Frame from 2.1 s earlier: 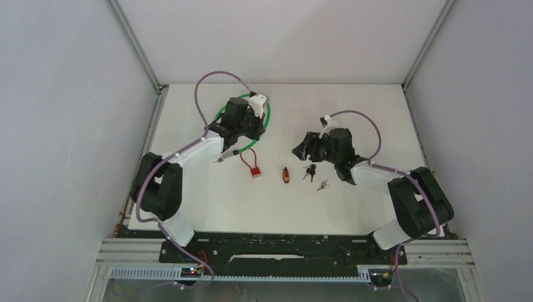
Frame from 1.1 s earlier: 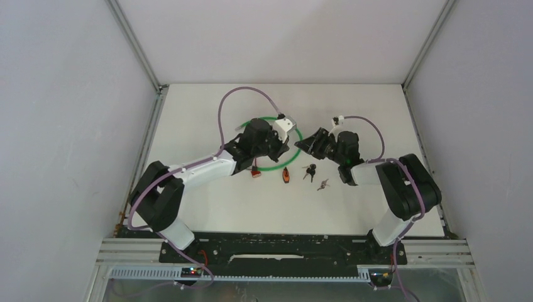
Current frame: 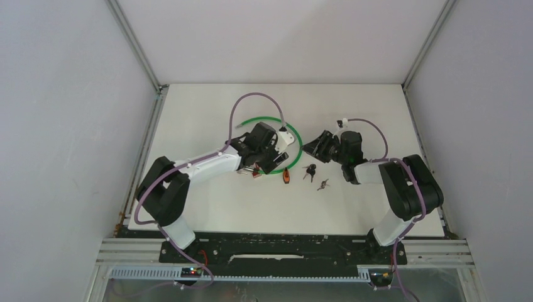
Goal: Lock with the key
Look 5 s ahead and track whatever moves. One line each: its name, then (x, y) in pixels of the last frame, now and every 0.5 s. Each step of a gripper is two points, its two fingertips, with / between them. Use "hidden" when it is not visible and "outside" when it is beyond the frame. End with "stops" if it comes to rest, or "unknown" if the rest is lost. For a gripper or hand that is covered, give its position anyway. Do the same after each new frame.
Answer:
green cable lock: (271, 145) (271, 145) (260, 141) (255, 130) (270, 132) (282, 139) (283, 143) (285, 144) (293, 140) (300, 137) (307, 136)
red cable padlock: (252, 164) (252, 164) (253, 164) (255, 164) (255, 164) (255, 164) (256, 164) (258, 164) (260, 164) stops
robot's left gripper: (264, 153)/(274, 167) (260, 166)/(266, 178) (262, 170)/(263, 171) (263, 148)/(264, 149) (270, 140)/(271, 141) (281, 151)/(282, 153) (280, 165)/(280, 166) (284, 166)/(284, 167) (282, 158)/(285, 172) (276, 151)/(284, 176) (275, 144)/(288, 167)
robot's right gripper: (302, 146)/(307, 150) (302, 146)/(307, 149) (302, 147)/(307, 150) (301, 147)/(306, 150) (303, 147)/(309, 147) (292, 155)/(301, 147) (292, 154)/(300, 145) (289, 153)/(294, 147) (290, 152)/(290, 151) (293, 149)/(294, 149) (297, 148)/(298, 148)

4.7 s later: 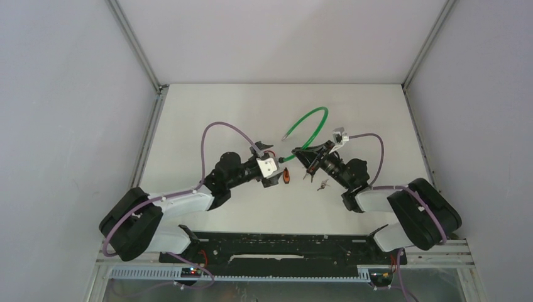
green cable lock: (304, 135) (311, 138) (307, 136) (305, 135) (303, 134) (289, 136) (288, 142) (291, 147) (290, 146) (292, 145) (297, 144)
robot's left gripper: (274, 147)/(284, 171) (282, 147)/(293, 170) (287, 147)/(296, 167) (290, 150)/(297, 167) (294, 157)/(295, 159) (283, 154)/(285, 156) (276, 150)/(278, 152) (282, 150)/(283, 153) (278, 145)/(280, 148) (278, 146)/(280, 149) (278, 141)/(280, 144)
robot's right gripper: (294, 148)/(295, 147) (297, 150)/(298, 149) (294, 152)/(295, 151) (291, 155)/(292, 154) (291, 153)/(292, 152) (292, 151)/(298, 147) (304, 146)/(313, 143) (303, 146)/(311, 144) (308, 143)/(316, 142) (304, 146)/(312, 145) (303, 145)/(310, 144)

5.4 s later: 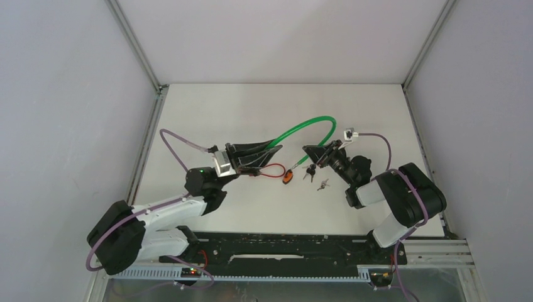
green cable lock: (300, 142) (304, 142) (310, 144) (312, 144) (314, 143) (315, 145) (314, 143) (314, 142) (313, 140) (314, 137) (307, 141)
robot's right gripper: (305, 145)/(306, 145) (311, 142)/(312, 142) (326, 141)/(327, 140) (330, 146)/(331, 146) (334, 148)/(336, 148) (332, 149)/(334, 149) (332, 149)/(333, 149) (331, 148)/(332, 149) (331, 148)/(332, 149) (330, 148)/(331, 149) (325, 147)/(327, 147)

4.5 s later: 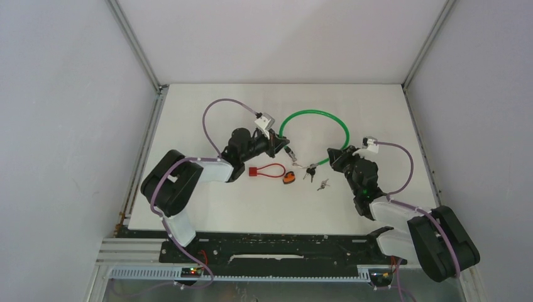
green cable lock: (314, 137) (307, 141) (299, 140) (294, 140) (295, 141) stops
robot's left gripper: (288, 140)/(288, 140) (280, 142)/(281, 142) (275, 137)/(276, 138) (271, 143)/(272, 143) (277, 148)/(277, 149) (279, 152)/(280, 153) stops
robot's right gripper: (330, 148)/(331, 149) (325, 147)/(326, 147) (316, 146)/(318, 146) (311, 141)/(313, 140) (307, 138)/(308, 138) (307, 140)/(309, 140) (304, 142)/(305, 142) (303, 141)/(305, 141) (305, 139)/(307, 139) (304, 140)/(305, 140) (301, 141)/(303, 140)

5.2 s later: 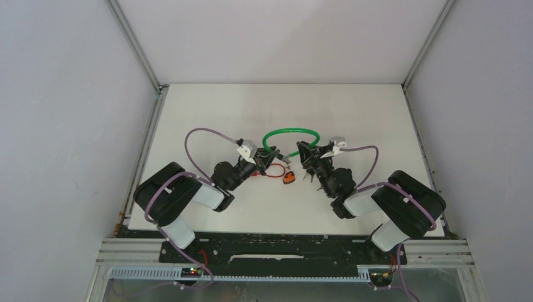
green cable lock: (291, 144) (287, 144) (286, 143) (285, 143) (286, 143) (285, 142) (282, 141) stops
robot's left gripper: (278, 148)/(279, 149) (274, 145)/(274, 146) (272, 145)/(273, 146) (270, 143)/(270, 144) (274, 142)/(275, 143) (276, 144)/(277, 144) (269, 145)/(270, 146) stops
robot's right gripper: (299, 141)/(300, 141) (294, 139)/(295, 139) (289, 140)/(291, 140) (291, 138)/(292, 138) (297, 138)/(299, 137) (296, 140)/(297, 139) (289, 145)/(291, 144) (288, 146)/(294, 143) (289, 147)/(290, 146) stops

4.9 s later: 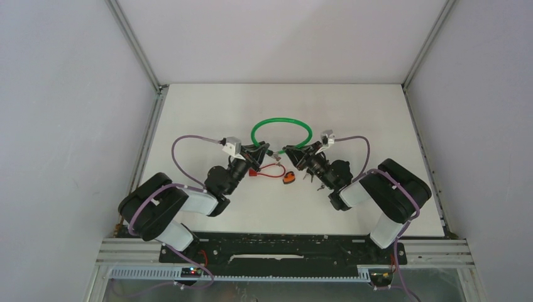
green cable lock: (281, 138) (283, 142) (287, 142) (294, 139) (299, 136) (300, 135) (300, 133) (299, 132) (296, 131) (291, 131) (290, 130)
robot's left gripper: (267, 143)/(268, 143) (268, 140)/(274, 143) (269, 138)/(280, 145) (277, 139)/(285, 145) (282, 140)/(286, 143) (285, 141)/(288, 144) (287, 140)/(289, 142) (287, 140)/(288, 141) (284, 140)/(285, 141) (279, 139)/(280, 140) (278, 138)/(279, 139)
robot's right gripper: (284, 146)/(285, 146) (287, 147)/(288, 146) (291, 148)/(293, 147) (296, 145)/(297, 145) (298, 144)/(299, 144) (300, 144)/(301, 144) (301, 144)/(302, 143) (301, 144)/(302, 144) (297, 144)/(298, 144) (289, 145)/(290, 144) (284, 149)/(288, 146)

